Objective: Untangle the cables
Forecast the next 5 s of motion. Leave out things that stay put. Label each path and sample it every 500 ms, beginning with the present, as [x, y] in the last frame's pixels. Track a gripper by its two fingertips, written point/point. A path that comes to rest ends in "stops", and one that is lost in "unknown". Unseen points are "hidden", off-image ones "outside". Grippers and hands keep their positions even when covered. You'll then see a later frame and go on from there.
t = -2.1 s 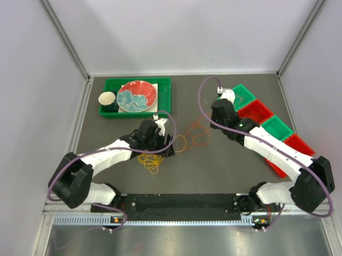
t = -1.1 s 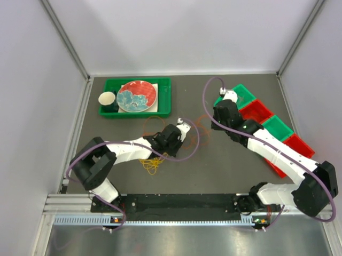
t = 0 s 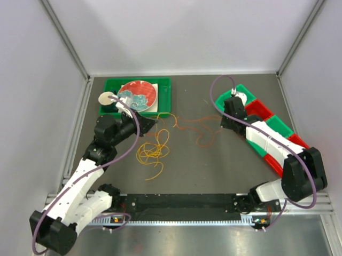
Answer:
yellow cable: [155, 146] [154, 148] [153, 154] stops
long orange cable: [201, 129] [202, 132] [212, 136] [211, 140] [210, 141] [211, 138] [212, 138] [213, 141] [213, 142] [212, 141] [215, 136]
robot's left gripper: [157, 120]/[157, 120] [143, 118]/[143, 118] [146, 128]/[146, 128] stops
robot's right gripper: [225, 122]/[225, 122] [228, 128]/[228, 128] [224, 126]/[224, 126] [205, 137]/[219, 136] [210, 140]/[210, 140] [223, 111]/[223, 111] [227, 115]/[227, 115] [208, 139]/[219, 139] [210, 137]/[223, 137] [213, 139]/[215, 139] [220, 128]/[220, 128]

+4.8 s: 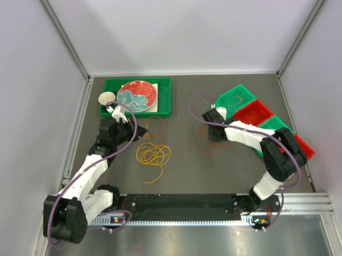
long orange cable: [212, 141] [220, 131] [224, 139] [223, 139] [224, 140] [224, 140] [225, 140] [226, 132] [228, 135] [229, 138] [229, 138]
robot's right gripper: [214, 139]/[214, 139] [237, 111]/[237, 111] [219, 138]/[219, 138] [217, 137]/[219, 137] [214, 140]/[221, 139] [214, 142]/[222, 140] [218, 141]/[218, 141] [240, 111]/[240, 111] [236, 130]/[236, 130] [229, 139]/[233, 139] [227, 138]/[236, 140]

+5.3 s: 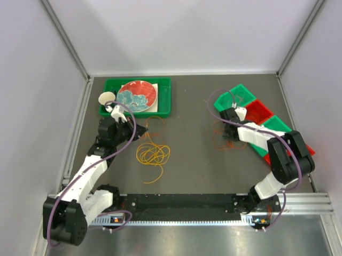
long orange cable: [229, 137] [226, 136] [242, 129] [254, 132] [262, 139] [259, 142] [260, 140] [260, 137] [258, 134] [251, 131] [246, 130]
row of green and red bins: [265, 131] [265, 131] [265, 131] [265, 131] [265, 131] [265, 131] [265, 131] [265, 131] [260, 129] [248, 126] [243, 126]
robot's right gripper: [229, 136]/[232, 137] [232, 133]/[232, 133] [255, 115]/[255, 115] [296, 104]/[296, 104] [307, 95]/[307, 95] [290, 122]/[290, 122] [274, 126]/[279, 130] [270, 119]/[280, 127] [262, 121]/[265, 124] [245, 117]/[247, 119] [243, 108]/[252, 112]

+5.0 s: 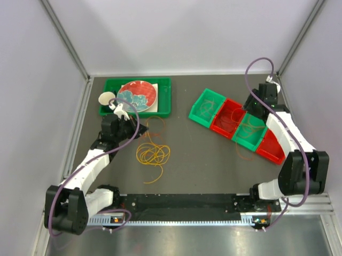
robot's right gripper: [244, 108]/[252, 112] [246, 121]/[253, 121] [244, 127]/[253, 126] [249, 121]/[253, 120] [254, 116]/[254, 116] [265, 105]/[265, 105] [266, 118]/[266, 118] [256, 125]/[256, 125] [254, 127]/[254, 127] [255, 120]/[260, 121] [253, 115]/[259, 117]

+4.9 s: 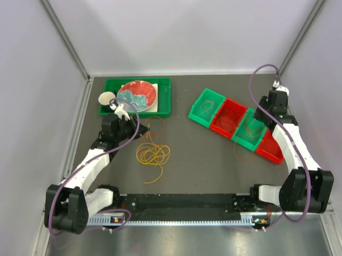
long orange cable: [248, 135] [247, 135] [248, 135] [248, 134] [250, 129] [252, 126] [251, 127] [250, 129] stops
robot's right gripper: [256, 114]/[261, 116] [238, 131]/[243, 132] [230, 144]/[236, 145] [237, 141]/[237, 141] [249, 112]/[249, 112] [251, 99]/[251, 99] [250, 114]/[250, 114] [257, 126]/[257, 126] [262, 125]/[262, 125] [263, 125]/[263, 125] [256, 130]/[257, 130]

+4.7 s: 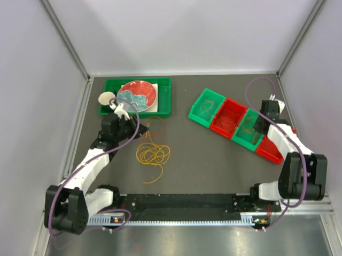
robot's left gripper: [148, 128]/[148, 128] [148, 128]/[148, 128] [148, 128]/[148, 128] [147, 129]/[147, 129] [143, 140]/[150, 138] [144, 150]/[151, 148] [151, 141]/[151, 141] [146, 130]/[146, 130] [140, 145]/[140, 145] [141, 146]/[141, 146] [142, 147]/[142, 147]
robot's right gripper: [260, 129]/[260, 129] [253, 129]/[257, 131] [254, 113]/[258, 115] [219, 119]/[224, 120] [213, 124]/[218, 125] [213, 124]/[218, 125] [214, 124]/[220, 125] [200, 128]/[205, 128] [168, 122]/[173, 122] [165, 122]/[171, 122] [158, 124]/[163, 123]

